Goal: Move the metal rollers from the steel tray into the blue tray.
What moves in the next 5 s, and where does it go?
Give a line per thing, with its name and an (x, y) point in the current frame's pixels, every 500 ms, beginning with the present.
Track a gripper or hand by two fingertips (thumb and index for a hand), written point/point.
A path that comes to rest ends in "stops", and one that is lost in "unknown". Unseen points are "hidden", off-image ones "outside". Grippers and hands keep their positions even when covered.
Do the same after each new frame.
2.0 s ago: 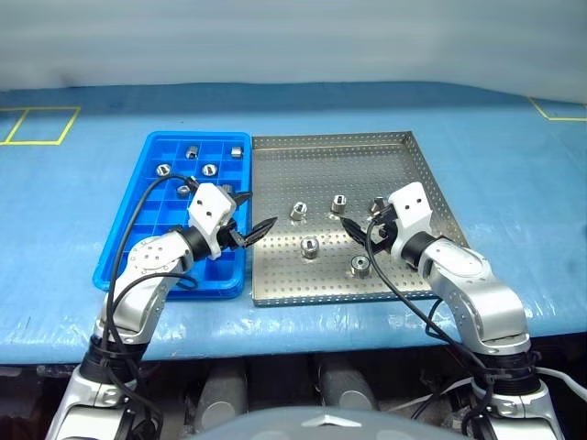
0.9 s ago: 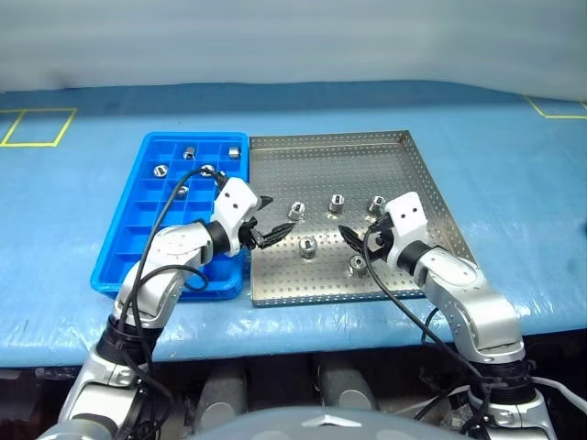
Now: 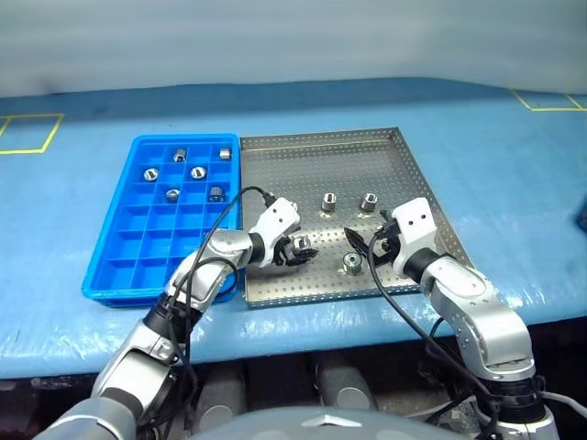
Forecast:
metal roller: (302, 245) (296, 240) (258, 220) (182, 194) (159, 195) hidden (141, 219) (127, 225) (121, 229) hidden (166, 204)
metal roller: (290, 210) hidden (291, 211) (302, 212) (306, 212) (308, 212) (292, 211) (287, 210) (259, 199) (193, 234) (144, 246)
metal roller: (329, 202) (325, 201) (330, 202) (342, 205) (348, 205) (349, 206) (331, 202) (322, 201) (322, 201) (344, 205) (352, 208)
metal roller: (352, 263) (349, 262) (353, 264) (362, 268) (366, 269) (368, 269) (353, 264) (346, 261) (342, 260) hidden (371, 273)
metal roller: (369, 202) (364, 201) (370, 202) (382, 205) hidden hidden (371, 203) (361, 200) (362, 201) (386, 208) (395, 213)
left gripper: (301, 229)/(318, 251) (298, 230)/(314, 248) (257, 211)/(276, 223) (176, 186)/(197, 191) (152, 187)/(171, 190) (156, 176)/(190, 179) (281, 200)/(306, 208) (280, 206)/(297, 213) (253, 193)/(274, 203) (186, 226)/(208, 242) (134, 238)/(161, 249)
right gripper: (344, 228)/(380, 211) (342, 228)/(379, 211) (325, 231)/(359, 211) (300, 240)/(329, 215) (306, 232)/(338, 211) (313, 225)/(346, 205) (339, 227)/(378, 215) (346, 223)/(385, 209) (323, 231)/(358, 211) (288, 239)/(316, 211) (290, 235)/(319, 209)

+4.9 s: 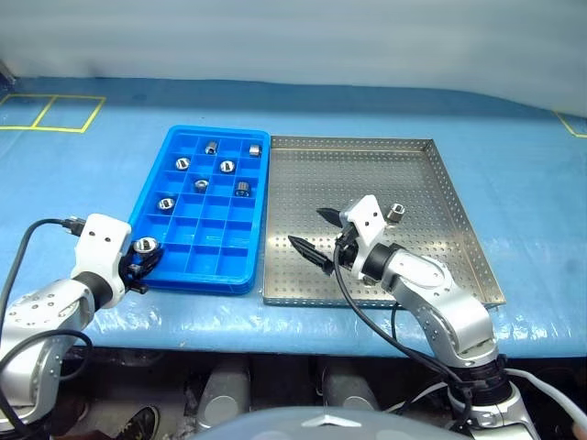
metal roller: (166, 204) (166, 204) (162, 206) (162, 208) (156, 213) (129, 227) (107, 240) (105, 241) (114, 236) hidden hidden
metal roller: (146, 247) (136, 242) (138, 238) (145, 259) hidden (117, 277) (98, 295) (97, 296) (104, 289) (135, 266) hidden
metal roller: (352, 208) (352, 208) (351, 207) (351, 207) (347, 206) (323, 201) (307, 200) (300, 200) (256, 187) (187, 199) (171, 218)
metal roller: (371, 273) (371, 273) (369, 271) (370, 272) (366, 270) (347, 262) (332, 258) (331, 257) (336, 257) hidden hidden
metal roller: (395, 213) (395, 213) (393, 211) (393, 211) hidden (362, 201) (343, 195) (341, 195) (349, 197) (380, 207) (388, 209)
metal roller: hidden hidden hidden hidden hidden hidden hidden hidden (398, 247) (424, 261) (430, 265)
left gripper: (136, 238)/(163, 249) (127, 236)/(150, 247) (128, 233)/(156, 240) (144, 222)/(182, 239) (249, 179)/(284, 197) (311, 186)/(341, 197) (304, 188)/(332, 199) (296, 190)/(317, 196) (259, 174)/(277, 183) (187, 187)/(208, 192) (168, 207)/(191, 211)
right gripper: (288, 236)/(316, 210) (296, 228)/(327, 206) (308, 227)/(340, 208) (311, 223)/(345, 205) (319, 227)/(355, 209) (333, 231)/(370, 211) (338, 229)/(377, 212) (338, 225)/(377, 208) (314, 239)/(348, 217) (291, 241)/(322, 215) (296, 238)/(326, 214)
human hand: outside (530, 409)/(536, 429) outside outside outside outside outside outside outside outside (575, 389)/(579, 400)

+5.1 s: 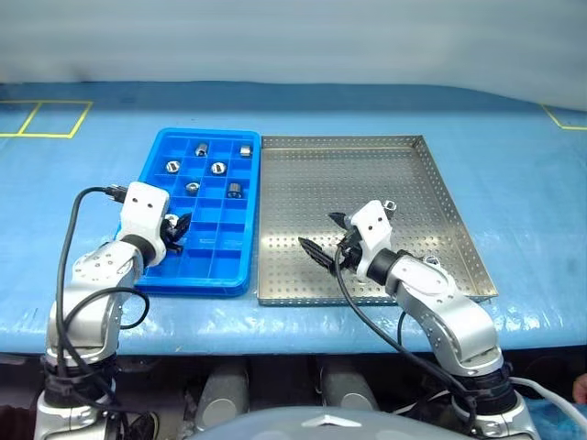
metal roller: (171, 222) (168, 227) (168, 233) (168, 239) hidden hidden hidden hidden hidden hidden hidden
metal roller: hidden hidden hidden (361, 266) (341, 261) (316, 255) (291, 248) (291, 248) (291, 248) (291, 246) (292, 241)
left gripper: (167, 211)/(191, 214) (194, 210)/(218, 219) (230, 208)/(255, 225) (267, 207)/(292, 231) (255, 202)/(281, 225) (240, 196)/(267, 218) (225, 190)/(252, 211) (222, 194)/(250, 213) (215, 195)/(244, 213) (208, 195)/(237, 212) (205, 195)/(234, 213)
right gripper: (298, 237)/(328, 214) (312, 245)/(341, 225) (328, 256)/(353, 241) (344, 268)/(365, 257) (327, 265)/(350, 250) (306, 261)/(331, 243) (284, 258)/(312, 235) (284, 249)/(308, 230) (286, 242)/(306, 223) stops
human hand: (575, 389)/(579, 400) (516, 342)/(517, 350) (450, 279)/(446, 281) (384, 215)/(374, 213) (413, 245)/(398, 239) (469, 254)/(454, 246) (525, 263)/(510, 253) (513, 282)/(528, 293) (511, 284)/(529, 299) stops

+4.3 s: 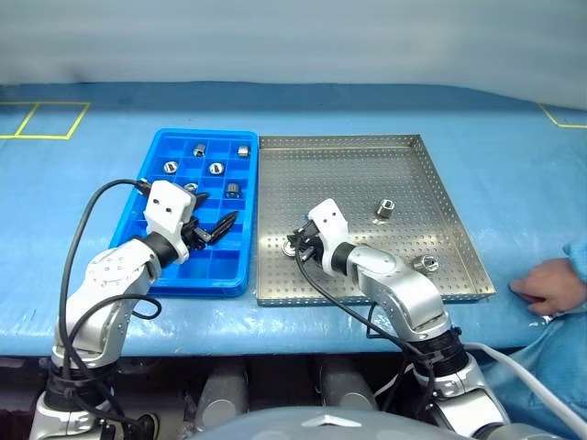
metal roller: hidden hidden hidden (156, 214) (167, 207) (173, 204) (173, 204) (164, 208) (156, 213) stops
metal roller: hidden hidden hidden hidden (157, 250) hidden (159, 250) (149, 256) (141, 260) stops
metal roller: hidden hidden hidden (173, 236) (184, 232) (189, 229) hidden (176, 236) stops
metal roller: (291, 247) (291, 243) (292, 238) (285, 226) (239, 214) (221, 210) (221, 207) (212, 208) (205, 210) (205, 210) hidden
metal roller: (385, 208) (386, 208) (387, 209) (387, 209) (398, 215) (405, 217) (406, 217) hidden (387, 203) (384, 188) (354, 214)
metal roller: (426, 264) (426, 265) (426, 265) (427, 266) (437, 273) (443, 277) (445, 278) hidden hidden hidden hidden
left gripper: (209, 194)/(238, 212) (207, 195)/(235, 212) (204, 196)/(233, 213) (184, 199)/(214, 217) (167, 225)/(198, 240) (178, 236)/(211, 250) (214, 217)/(245, 233) (254, 201)/(282, 220) (270, 202)/(297, 221) (267, 203)/(295, 222) (262, 201)/(289, 220)
right gripper: (287, 238)/(305, 220) (285, 238)/(303, 222) (282, 237)/(302, 223) (273, 229)/(293, 216) (231, 221)/(247, 203) (214, 213)/(230, 193) (263, 190)/(283, 176) (340, 190)/(372, 181) (376, 201)/(413, 195) stops
human hand: (511, 285)/(530, 302) (511, 286)/(529, 303) (511, 287)/(528, 304) (511, 288)/(527, 305) (523, 301)/(538, 318) (530, 308)/(544, 325) (531, 308)/(544, 325) (492, 236)/(493, 242) (423, 172)/(417, 170) (398, 180)/(390, 174) (356, 213)/(342, 200)

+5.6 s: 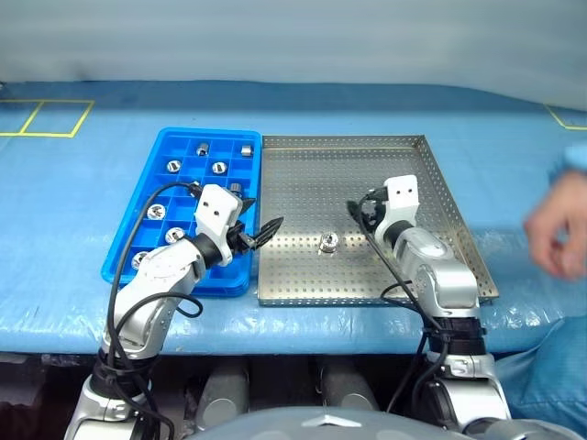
metal roller: (156, 213) (157, 212) (155, 212) (160, 210) (165, 208) (164, 208) (149, 214) (143, 217) (142, 218) (158, 210) (164, 207)
metal roller: (140, 260) (141, 260) hidden hidden hidden hidden (129, 269) (129, 269) (129, 269) hidden hidden
metal roller: (175, 236) (176, 236) hidden (178, 234) (181, 232) (180, 233) (167, 240) (162, 242) (162, 242) (175, 235) (180, 232)
metal roller: hidden hidden (204, 211) (207, 209) (211, 207) (210, 208) (197, 213) (191, 214) (191, 214) (205, 211) (209, 203)
metal roller: (328, 242) (331, 241) (316, 219) (226, 229) (208, 254) (208, 265) hidden hidden hidden (204, 267) (205, 266)
metal roller: hidden (430, 267) (428, 266) (430, 269) (435, 272) (433, 270) (419, 261) (399, 244) (365, 213) (267, 219) (240, 228)
left gripper: (256, 199)/(283, 217) (257, 199)/(284, 218) (223, 192)/(252, 210) (175, 207)/(204, 224) (167, 211)/(197, 229) (209, 213)/(236, 234) (282, 229)/(303, 256) (303, 232)/(321, 258) (278, 220)/(299, 242) (192, 208)/(220, 226) (172, 209)/(202, 225)
right gripper: (348, 202)/(382, 192) (308, 239)/(336, 226) (296, 220)/(320, 207) (210, 237)/(233, 220) (189, 254)/(212, 233) (245, 245)/(270, 226) (354, 248)/(382, 237) (383, 240)/(410, 231) (354, 215)/(374, 202) (254, 224)/(273, 209) (227, 232)/(247, 217)
human hand: (548, 268)/(531, 247) (537, 311)/(547, 326) (535, 311)/(546, 327) (538, 315)/(550, 332) (542, 320)/(554, 338) (541, 317)/(552, 336) (528, 300)/(539, 318) (490, 261)/(496, 272) (411, 181)/(406, 177) (249, 197)/(238, 186) (210, 205)/(205, 193)

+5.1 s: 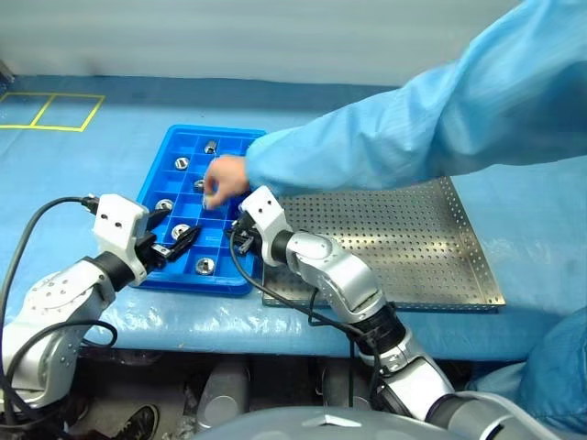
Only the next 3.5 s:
metal roller: (164, 207) (162, 208) (153, 213) (140, 219) (138, 219) hidden (177, 202) (176, 202)
metal roller: (181, 232) (179, 234) (170, 238) (159, 243) (162, 242) (174, 236) (189, 229) (190, 228)
metal roller: (209, 202) (337, 213) (365, 236) (369, 240) (337, 236) (261, 214) (229, 208) (225, 203)
left gripper: (172, 210)/(202, 225) (204, 208)/(233, 226) (265, 214)/(289, 235) (305, 219)/(326, 242) (277, 215)/(299, 236) (207, 204)/(235, 220) (184, 210)/(215, 224) (195, 205)/(225, 223)
right gripper: (226, 233)/(246, 218) (246, 219)/(270, 205) (309, 217)/(336, 206) (353, 230)/(381, 223) (323, 231)/(347, 223) (250, 217)/(270, 203) (218, 214)/(236, 198) (215, 201)/(237, 184)
human hand: (210, 205)/(205, 192) (380, 211)/(371, 200) (478, 255)/(480, 255) (526, 311)/(537, 323) (553, 335)/(556, 346) outside outside outside

